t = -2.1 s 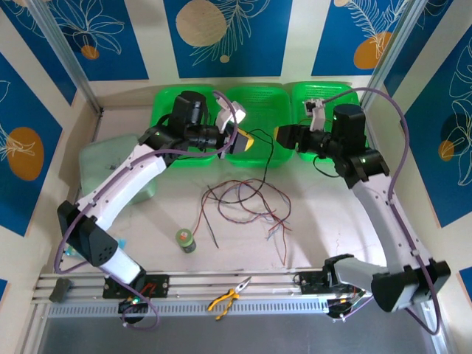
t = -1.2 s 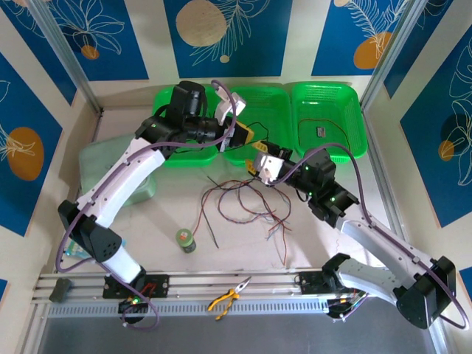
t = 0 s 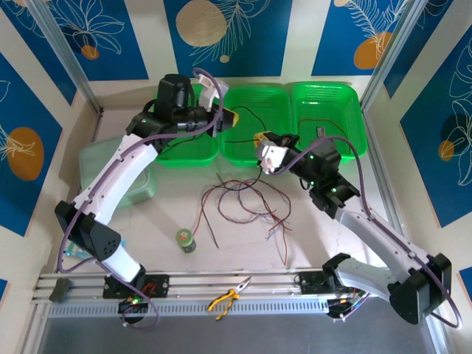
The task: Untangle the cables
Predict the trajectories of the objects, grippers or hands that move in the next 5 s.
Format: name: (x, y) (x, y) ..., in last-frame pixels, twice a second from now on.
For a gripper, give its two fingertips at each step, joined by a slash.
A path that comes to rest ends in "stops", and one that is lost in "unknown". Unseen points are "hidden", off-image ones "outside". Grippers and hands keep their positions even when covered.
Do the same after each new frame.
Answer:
black cable: (258, 146) (252, 112) (215, 80) (189, 79) (120, 93) (145, 84) (198, 115) (199, 127) (197, 133) (190, 134) (189, 134)
black cable: (254, 165) (269, 123) (310, 101) (331, 100) (371, 115) (358, 113) (363, 115) (359, 116) (353, 116) (321, 107) (265, 96)
robot's left gripper: (236, 117)/(237, 117) (200, 87)/(200, 87) (154, 71)/(155, 71) (103, 65)/(103, 65) (75, 70)/(76, 70) (109, 54)/(109, 54) (161, 97)/(161, 97) (179, 120)/(180, 120) (179, 141)/(196, 136) (165, 115)/(187, 110) (173, 115)/(194, 110)
robot's right gripper: (256, 136)/(257, 136) (296, 112)/(296, 111) (346, 98)/(346, 98) (381, 94)/(382, 94) (396, 96)/(396, 96) (387, 90)/(388, 90) (383, 91)/(384, 91) (383, 92)/(384, 92) (374, 95)/(374, 95) (344, 78)/(345, 78) (280, 66)/(281, 66)

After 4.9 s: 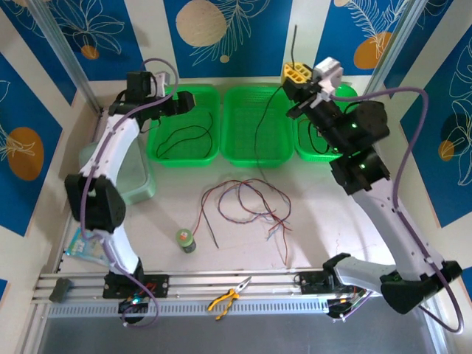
black cable: (272, 97) (235, 91) (208, 94) (188, 103) (189, 121) (196, 134) (197, 138) stops
robot's left gripper: (169, 108)/(191, 102) (150, 109)/(173, 102) (143, 143)/(166, 136) (140, 148)/(163, 142) (140, 148)/(163, 142) (140, 148)/(163, 142) (140, 148)/(164, 142) (140, 148)/(164, 142) (149, 158)/(172, 154) (155, 183)/(177, 181) (154, 190)/(176, 188)
robot's right gripper: (288, 65)/(288, 65) (246, 54)/(247, 54) (209, 23)/(210, 23) (180, 58)/(180, 57) (195, 105)/(195, 104) (198, 129)/(202, 129) (188, 125)/(209, 127) (186, 101)/(208, 100) (224, 111)/(246, 109) (252, 184)/(265, 183) (222, 211)/(234, 209)

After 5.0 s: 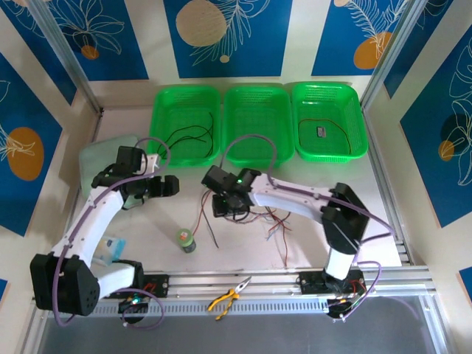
black cable: (227, 201) (227, 201) (227, 201) (228, 199) (229, 198) (232, 194) (240, 183) (247, 167) (251, 143) (251, 119) (243, 114)
orange-red cable: (230, 198) (230, 198) (230, 198) (231, 197) (232, 196) (234, 192) (243, 191) (250, 181) (252, 156) (250, 132) (241, 126)
blue cable: (250, 206) (250, 206) (250, 206) (250, 206) (250, 206) (250, 206) (249, 209) (247, 207) (243, 199) (241, 193) (240, 192)
dark red cable: (257, 211) (257, 211) (257, 211) (257, 211) (257, 211) (257, 211) (256, 214) (255, 211) (253, 201) (249, 192) (250, 192)
robot's left gripper: (154, 190)/(176, 188) (147, 188)/(169, 183) (141, 186)/(162, 179) (140, 186)/(160, 179) (141, 182)/(160, 175) (150, 178)/(169, 174) (157, 162)/(176, 159) (166, 163)/(184, 161) (172, 152)/(191, 152) (180, 126)/(199, 129) (183, 108)/(202, 113)
robot's right gripper: (221, 211)/(233, 209) (214, 222)/(223, 219) (208, 227)/(215, 224) (212, 227)/(214, 226) (214, 226)/(214, 226) (219, 215)/(219, 215) (233, 179)/(233, 179) (253, 146)/(253, 146) (261, 114)/(261, 114) (270, 92)/(270, 92) (265, 82)/(265, 82)

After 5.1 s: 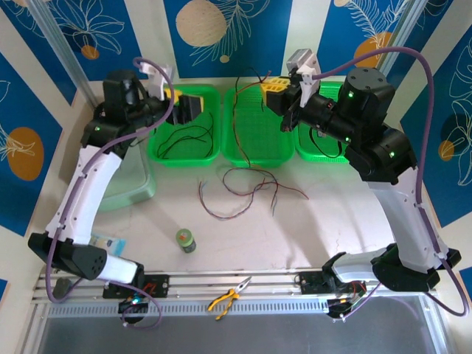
black cable: (240, 114) (229, 131) (221, 135) (216, 136) (215, 137) (218, 139) (232, 132) (243, 100) (172, 141) (157, 138) (157, 142)
orange-red cable: (239, 125) (228, 144) (222, 146) (217, 147) (213, 148) (214, 147) (217, 135) (199, 109) (152, 137) (159, 127) (171, 125)
robot's left gripper: (183, 95)/(202, 101) (198, 79)/(214, 93) (214, 87)/(224, 99) (223, 96)/(232, 106) (228, 101)/(229, 102) (223, 95)/(224, 96) (192, 81)/(192, 81) (140, 78)/(140, 78) (93, 82)/(94, 82) (132, 75)/(132, 75) (168, 75)/(169, 75)
robot's right gripper: (263, 86)/(264, 85) (247, 109)/(247, 108) (230, 112)/(231, 112) (225, 113)/(225, 113) (222, 117)/(222, 117) (226, 121)/(227, 121) (262, 117)/(262, 116) (333, 83)/(333, 83) (389, 82)/(389, 82) (294, 101)/(308, 96) (199, 111)/(207, 97)

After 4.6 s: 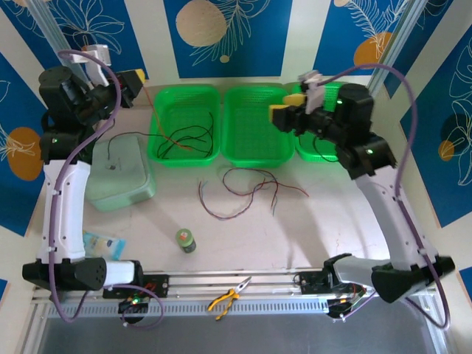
black cable: (153, 138) (158, 143) (162, 145) (166, 142) (179, 155) (194, 172) (204, 183) (204, 183) (199, 172) (190, 152) (170, 123)
orange-red cable: (160, 125) (173, 125) (185, 123) (194, 118) (207, 123) (221, 130) (231, 133) (233, 130) (242, 128) (260, 121) (299, 99)
robot's left gripper: (141, 72)/(142, 72) (171, 76)/(172, 76) (173, 76)/(173, 76) (151, 74)/(177, 80) (161, 91)/(185, 113) (179, 142)/(192, 164) (199, 176)/(208, 196) (202, 187)/(212, 203) (208, 193)/(209, 194) (196, 154)/(197, 155) (174, 117)/(175, 117)
robot's right gripper: (271, 108)/(285, 100) (186, 108)/(192, 93) (162, 94)/(162, 94) (176, 87)/(176, 87) (214, 67)/(214, 67) (225, 74)/(225, 73) (224, 80)/(224, 80) (227, 77)/(227, 76) (230, 73)/(230, 73) (293, 70)/(293, 69) (369, 58)/(369, 58)

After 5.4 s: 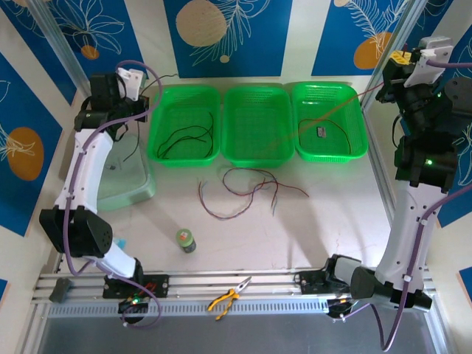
black cable: (143, 110) (160, 100) (158, 103) (157, 105) (156, 105) (156, 106) (157, 107) (157, 107) (161, 112) (163, 115) (163, 117)
orange-red cable: (338, 108) (367, 105) (355, 86) (343, 67) (337, 69) (343, 64) (353, 69) (364, 77) (336, 106) (324, 125) (324, 131)
robot's left gripper: (146, 102)/(147, 102) (158, 98)/(159, 98) (158, 98)/(159, 99) (159, 102)/(160, 103) (161, 103)/(162, 103) (161, 103)/(162, 103) (161, 103)/(162, 104) (162, 104)/(163, 104) (165, 109)/(165, 109) stops
robot's right gripper: (395, 54)/(396, 54) (389, 45)/(389, 45) (374, 4)/(375, 4) outside outside outside outside outside (345, 57)/(345, 57) (344, 106)/(345, 106) (336, 117)/(349, 129)

